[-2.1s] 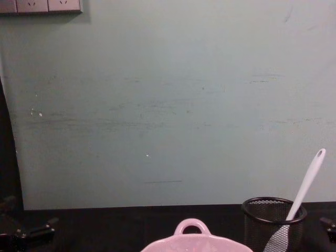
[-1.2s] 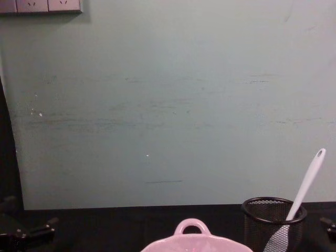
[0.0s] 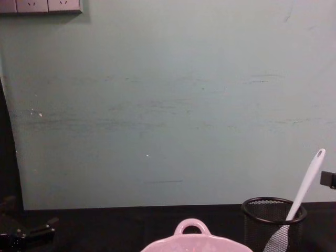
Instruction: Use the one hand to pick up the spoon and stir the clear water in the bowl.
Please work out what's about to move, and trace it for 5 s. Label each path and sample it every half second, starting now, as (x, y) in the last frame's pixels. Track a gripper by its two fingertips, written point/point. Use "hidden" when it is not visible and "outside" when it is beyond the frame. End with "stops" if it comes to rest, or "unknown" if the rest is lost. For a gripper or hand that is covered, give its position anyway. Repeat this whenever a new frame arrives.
white silicone spatula: (293, 212) (293, 212) (293, 212) (293, 212) (293, 212) (293, 212) (295, 192) (294, 148) (271, 110) (228, 138) (197, 195)
robot's right gripper: (325, 178)/outside (309, 168)/outside (290, 163)/(323, 182) (289, 162)/(321, 181) (296, 167)/(314, 177) (305, 171)/(310, 173) (305, 160)/(310, 162) (304, 99)/(309, 101) (281, 48)/(285, 50) (228, 81)/(232, 82) (195, 150)/(200, 149)

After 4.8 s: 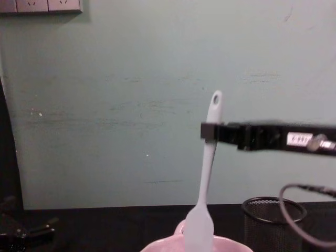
white silicone spatula: (205, 180) (184, 217) (183, 220) (194, 226) (190, 232) (168, 229) (192, 216) (206, 224) (182, 228) (177, 228) (199, 223)
robot's right gripper: (205, 128)/(210, 128) (180, 171)/(185, 168) (179, 176)/(183, 173) (200, 180)/(204, 177) (196, 191)/(200, 188) (168, 186)/(173, 183) (186, 174)/(191, 171) (205, 181)/(210, 178) (190, 187)/(195, 184) (166, 181)/(172, 178) (191, 173)/(196, 171)

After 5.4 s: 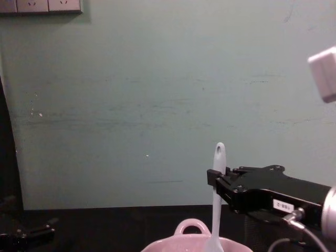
white silicone spatula: (216, 218) (200, 230) (171, 230) (194, 223) (217, 215) (199, 238) (165, 234) (183, 220) (211, 217) (205, 230) (192, 221)
robot's right gripper: (212, 175)/(217, 173) (196, 186)/(201, 183) (165, 188)/(171, 186) (173, 174)/(179, 172) (210, 172)/(216, 170) (201, 193)/(206, 191) (163, 192)/(169, 190) (177, 178)/(183, 176) (203, 173)/(209, 170) (197, 186)/(202, 184) (171, 176)/(176, 175)

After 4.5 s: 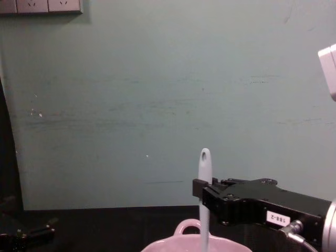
white silicone spatula: (205, 230) (192, 221) (189, 213) (213, 214) (214, 224) (218, 220) (222, 216) (242, 185) (264, 155) (282, 134) (287, 150)
robot's right gripper: (197, 186)/(202, 184) (171, 176)/(176, 175) (184, 168)/(190, 166) (211, 168)/(216, 166) (202, 184)/(207, 182) (183, 185)/(189, 183) (209, 170)/(215, 168) (224, 137)/(229, 137) (255, 102)/(261, 103) (293, 83)/(298, 85) (296, 106)/(301, 108)

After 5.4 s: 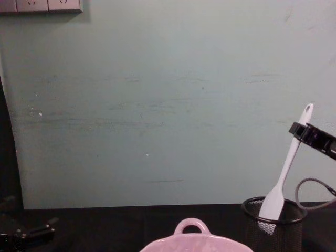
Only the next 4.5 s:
white silicone spatula: (286, 170) (286, 183) (287, 197) (286, 203) (286, 209) stops
robot's right gripper: (295, 129)/(300, 131) (295, 149)/(300, 151) (295, 157)/(299, 159) (293, 156)/(300, 159) (284, 151)/(307, 161) (279, 146)/(316, 162) (301, 143)/outside outside outside outside

